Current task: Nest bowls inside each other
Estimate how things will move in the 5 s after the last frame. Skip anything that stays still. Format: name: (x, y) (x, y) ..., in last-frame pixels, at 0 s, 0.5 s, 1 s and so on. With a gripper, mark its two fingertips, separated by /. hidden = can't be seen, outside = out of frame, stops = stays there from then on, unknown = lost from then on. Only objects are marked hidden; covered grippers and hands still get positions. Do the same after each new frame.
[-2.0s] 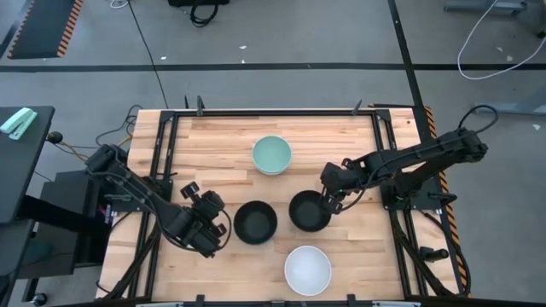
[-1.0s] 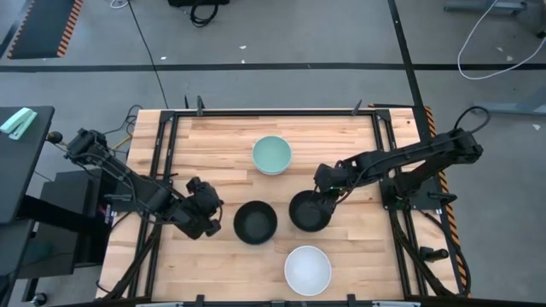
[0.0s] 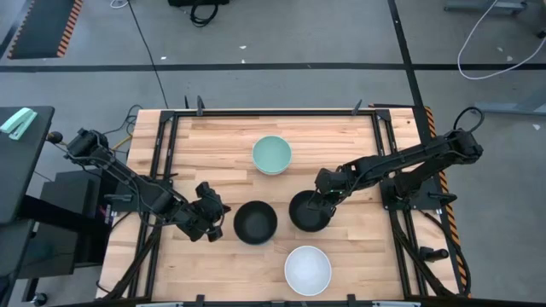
black bowl: (310, 211) (310, 211) (309, 210) (311, 211) (315, 210) (319, 210) (319, 211) (313, 206) (314, 219) (321, 246) (320, 268)
robot's right gripper: (322, 199)/(324, 196) (322, 199)/(324, 196) (323, 199)/(324, 196) (323, 197)/(325, 194) (326, 200)/(328, 197) (326, 198)/(326, 197) (325, 196)/(326, 196) (316, 190)/(317, 189) (315, 199)/(315, 199) (323, 225)/(323, 225) (319, 246)/(319, 246)

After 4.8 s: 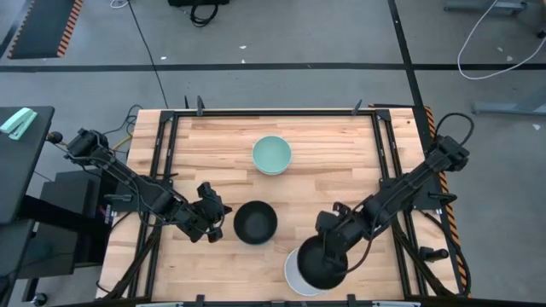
black bowl: (322, 262) (317, 276) (311, 271) (305, 260) (299, 246) (298, 229) (301, 212) (300, 208) stops
white bowl: (308, 270) (308, 270) (308, 270) hidden hidden hidden hidden hidden hidden (299, 209) (299, 209)
robot's right gripper: (322, 240)/(322, 240) (315, 253)/(315, 253) (311, 249)/(311, 249) (305, 239)/(305, 239) (300, 224)/(300, 224) (299, 210)/(299, 209) (302, 192)/(302, 191) stops

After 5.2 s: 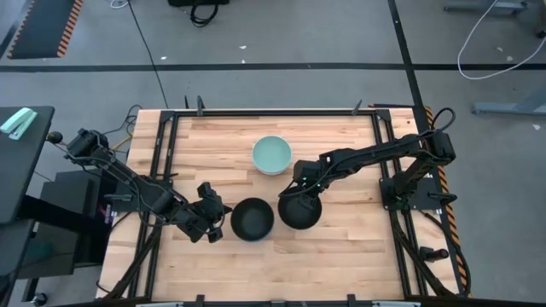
robot's right gripper: (304, 195)/(305, 191) (303, 190)/(305, 187) (304, 187)/(305, 183) (306, 183)/(306, 182) (310, 188)/(310, 188) (313, 190)/(313, 190) (311, 191)/(311, 191) (306, 187)/(306, 187) (298, 167)/(300, 165) (295, 148)/(298, 145) (287, 146)/(290, 144)

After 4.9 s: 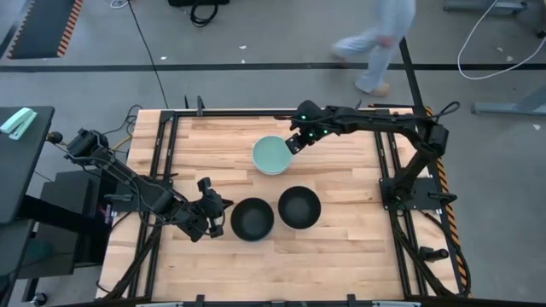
mint green bowl: (272, 155) (274, 155) (275, 154) (276, 154) (276, 155) (276, 157) (276, 159) (277, 159) (277, 159) (280, 166) (286, 183)

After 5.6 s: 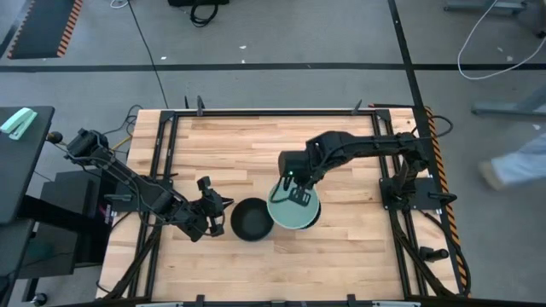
mint green bowl: (293, 204) (296, 217) (302, 209) stops
robot's right gripper: (299, 183)/(300, 182) (303, 194)/(304, 193) (309, 189)/(309, 188) (313, 190)/(313, 189) (309, 193)/(309, 192) (305, 189)/(307, 187) (307, 190)/(308, 187) (307, 190)/(309, 186) (303, 182)/(305, 178) (305, 186)/(306, 186) (305, 187)/(305, 186)

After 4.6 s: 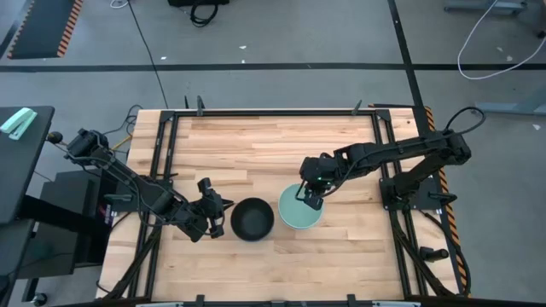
robot's left gripper: (234, 202)/(234, 204) (234, 202)/(235, 204) (234, 203)/(235, 204) (235, 203)/(235, 204) (237, 206)/(238, 208) (235, 197)/(236, 198) (242, 195)/(242, 196) (247, 198)/(248, 200) (258, 206)/(259, 207) (246, 201)/(247, 204) (242, 192)/(247, 200)
robot's right gripper: (306, 188)/(306, 187) (307, 187)/(307, 187) (309, 186)/(309, 186) (307, 177)/(308, 177) (315, 172)/(316, 171) (318, 171)/(319, 169) (319, 172)/(320, 170) (327, 174)/(328, 172) (337, 176)/(338, 174) (346, 175)/(347, 173) (346, 175)/(347, 173)

